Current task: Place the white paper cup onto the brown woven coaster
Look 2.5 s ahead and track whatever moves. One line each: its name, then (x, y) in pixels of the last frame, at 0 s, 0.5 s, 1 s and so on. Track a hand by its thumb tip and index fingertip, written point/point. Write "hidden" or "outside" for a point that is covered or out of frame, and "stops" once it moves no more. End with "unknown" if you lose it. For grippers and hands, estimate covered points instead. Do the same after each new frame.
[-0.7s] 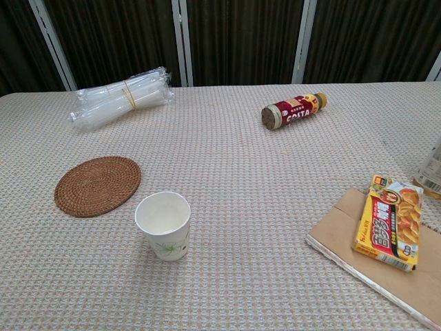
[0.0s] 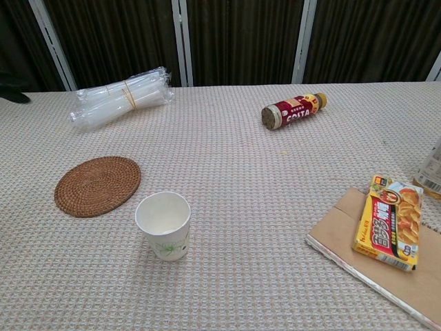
white paper cup: (164, 226) (164, 226) (160, 216) (131, 185) (88, 153) (81, 158)
five-fingered robot hand: (0, 190)/(29, 101) (103, 228)/(166, 168) (135, 226)/(177, 186) (117, 197)/(143, 165) (76, 164)/(99, 129) (70, 169)/(92, 134)

